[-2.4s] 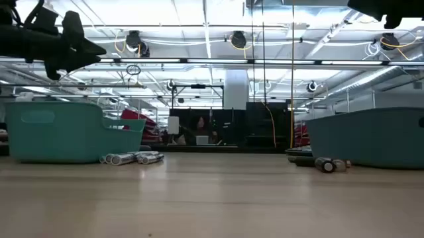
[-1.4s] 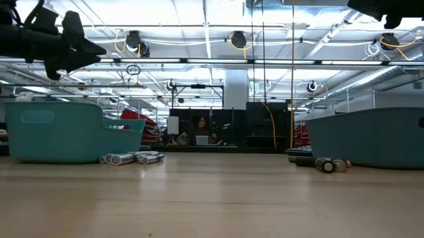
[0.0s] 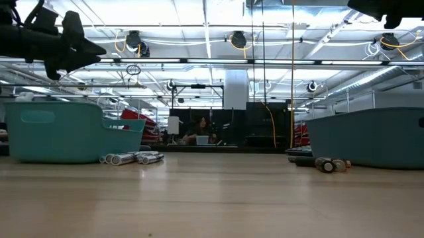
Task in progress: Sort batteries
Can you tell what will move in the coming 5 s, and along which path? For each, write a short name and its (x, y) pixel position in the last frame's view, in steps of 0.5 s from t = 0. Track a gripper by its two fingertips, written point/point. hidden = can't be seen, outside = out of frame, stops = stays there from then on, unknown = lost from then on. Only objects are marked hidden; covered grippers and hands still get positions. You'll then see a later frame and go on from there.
robot's left gripper: (102, 58)/(107, 51) (102, 58)/(107, 51) (100, 59)/(106, 53) (95, 63)/(102, 56) (90, 63)/(98, 59) (91, 64)/(99, 60) (95, 59)/(102, 55) (127, 59)/(133, 57) (159, 39)/(163, 36) (120, 32)/(123, 25) (68, 37)/(66, 21)
robot's right gripper: (348, 3)/(348, 3) (348, 3)/(348, 3) (347, 6)/(347, 6) (346, 12)/(346, 12) (347, 13)/(347, 13) (349, 12)/(349, 12) (348, 7)/(348, 7) outside (304, 13)/(305, 17) (296, 20)/(298, 23) (299, 22)/(301, 24)

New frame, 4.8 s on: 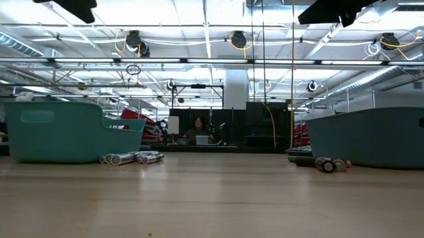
teal plastic basket: (74, 132) (74, 132) (75, 132) (80, 133) (85, 134) stops
silver battery: (123, 159) (123, 159) (123, 159) (123, 159) (123, 159) (123, 159) (123, 159) (122, 159) (120, 159) (116, 159) (114, 159)
silver battery: (108, 159) (108, 159) (108, 159) (108, 159) (108, 159) (108, 159) (108, 159) (108, 159) (103, 158) (96, 158) (99, 158)
silver battery: (153, 159) (153, 159) (153, 159) (153, 159) (153, 159) (153, 159) (153, 159) (153, 159) (156, 159) (165, 160) (179, 160)
silver battery: (148, 159) (148, 159) (148, 159) (148, 159) (148, 159) (148, 159) (148, 159) (148, 159) (151, 159) (160, 159) (172, 160)
silver battery: (157, 157) (157, 157) (157, 157) (157, 157) (157, 157) (157, 157) (157, 157) (157, 157) (161, 157) (173, 157) (187, 157)
silver battery: (152, 155) (152, 155) (152, 155) (152, 155) (152, 155) (152, 155) (152, 155) (152, 155) (155, 155) (163, 156) (168, 156)
silver battery: (138, 157) (138, 157) (138, 157) (138, 157) (138, 157) (138, 157) (138, 157) (138, 157) (141, 157) (148, 157) (150, 157)
robot's left gripper: (92, 22)/(93, 7) (51, 73)/(32, 66) (37, 112)/(13, 118) (22, 132)/(1, 143) (31, 102)/(17, 110) (95, 99)/(94, 98) (121, 137)/(137, 137) (114, 147)/(128, 150) (109, 156)/(121, 160) (108, 155)/(118, 160) (109, 150)/(118, 155)
robot's right gripper: (298, 18)/(300, 21) (302, 28)/(303, 30) (301, 30)/(302, 31) (301, 30)/(302, 31) (302, 33)/(303, 36) (299, 47)/(300, 48) (309, 26)/(310, 27) stops

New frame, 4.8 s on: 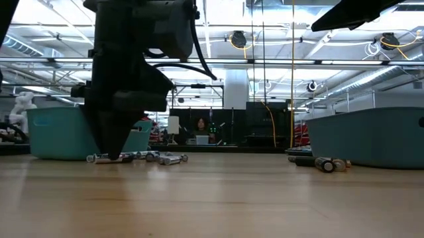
silver battery: (114, 159) (114, 159) (117, 159) (122, 154) (126, 124) (110, 110) hidden hidden hidden hidden hidden
silver battery: (172, 160) (188, 161) (206, 162) (225, 162) (246, 163) (272, 164) (296, 165) (313, 165) stops
silver battery: (167, 159) (181, 160) (195, 161) (211, 161) (227, 162) (245, 163) (267, 164) (289, 165) (304, 165) stops
silver battery: (182, 157) (195, 157) (200, 157) stops
robot's left gripper: (104, 153)/(113, 159) (113, 147)/(121, 152) (108, 160)/(114, 164) (116, 168)/(117, 169) (123, 115)/(124, 116) (104, 110)/(104, 113) (126, 107)/(133, 112) (227, 118)/(253, 105) (201, 133)/(221, 137) stops
robot's right gripper: (313, 26)/(312, 28) (312, 24)/(311, 26) (311, 23)/(311, 26) (311, 24)/(311, 26) (311, 22)/(310, 24) (312, 20)/(311, 22) (315, 26)/(313, 28) (315, 39)/(313, 40) (315, 39)/(313, 40) (313, 33)/(311, 35) (318, 30)/(315, 32)

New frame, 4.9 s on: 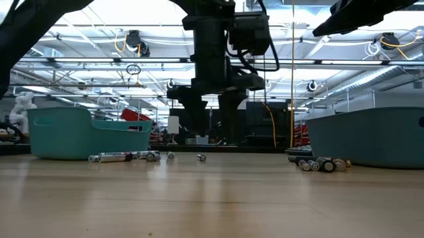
silver battery: (201, 157) (201, 157) (201, 157) (201, 157) (201, 157) (197, 153) (177, 131) (150, 101) hidden hidden hidden
robot's left gripper: (203, 136)/(224, 136) (202, 129)/(187, 136) (212, 134)/(190, 137) (205, 153)/(182, 157) (209, 159)/(190, 161) (194, 173)/(192, 173) (179, 119)/(177, 119) (127, 105)/(126, 105) (105, 101)/(103, 102) (149, 74)/(162, 68) (134, 109)/(148, 108)
robot's right gripper: (317, 31)/(314, 33) (311, 30)/(309, 32) (310, 33)/(309, 36) (304, 32)/(303, 36) (296, 36)/(296, 39) (296, 36)/(296, 40) (296, 36)/(295, 39) (295, 35)/(295, 39) (296, 37)/(296, 39) (301, 45)/(300, 47) (312, 41)/(309, 42)

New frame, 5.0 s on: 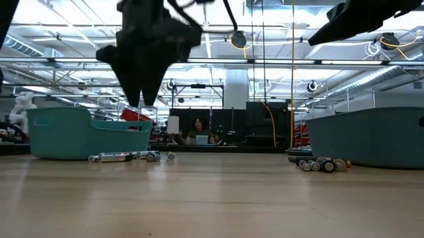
robot's left gripper: (134, 109)/(148, 108) (116, 136)/(122, 143) (118, 152)/(124, 159) (120, 164)/(124, 168) (128, 145)/(129, 147) (112, 108)/(112, 109) (105, 98)/(111, 105) (126, 101)/(143, 97) (92, 124)/(100, 130) (77, 136)/(78, 148) (105, 147)/(116, 153)

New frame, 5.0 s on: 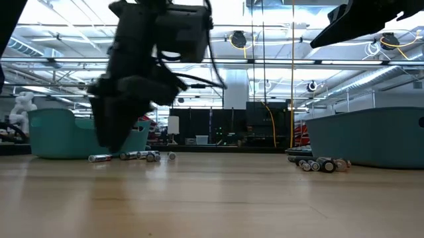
silver battery: (100, 158) (100, 158) (100, 158) (105, 158) (108, 158) (121, 157) stops
silver battery: (150, 157) (150, 157) (150, 157) (150, 157) (150, 157) (150, 157) (150, 157) (150, 157) (146, 157) (141, 157) (138, 157)
robot's left gripper: (105, 147)/(116, 153) (100, 146)/(118, 154) (91, 161)/(103, 168) (99, 170)/(99, 170) (105, 161)/(110, 163) (106, 158)/(119, 162) (148, 140)/(161, 142) (172, 145)/(185, 145) (164, 160)/(177, 160) (164, 164)/(172, 165) (173, 139)/(174, 140)
robot's right gripper: (314, 43)/(311, 45) (317, 46)/(314, 48) (315, 43)/(312, 44) (314, 39)/(311, 41) (314, 39)/(311, 41) (316, 39)/(312, 40) (316, 37)/(312, 39) (315, 36)/(312, 38) (316, 36)/(312, 38) (315, 35)/(311, 37) (308, 32)/(306, 34)

